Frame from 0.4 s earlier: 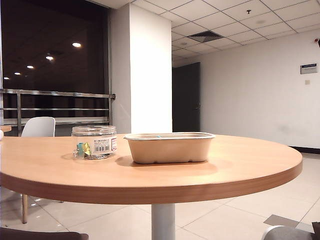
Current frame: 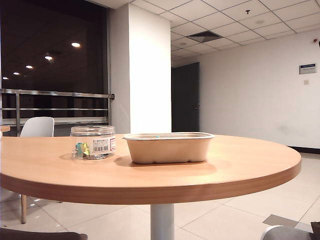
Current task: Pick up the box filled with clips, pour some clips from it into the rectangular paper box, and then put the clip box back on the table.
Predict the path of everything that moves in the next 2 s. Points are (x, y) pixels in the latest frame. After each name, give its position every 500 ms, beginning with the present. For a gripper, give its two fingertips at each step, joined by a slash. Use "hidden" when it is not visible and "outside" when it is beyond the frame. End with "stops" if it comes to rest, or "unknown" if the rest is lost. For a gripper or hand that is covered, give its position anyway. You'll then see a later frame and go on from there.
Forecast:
robot's right gripper: (319, 43)/outside outside outside outside outside

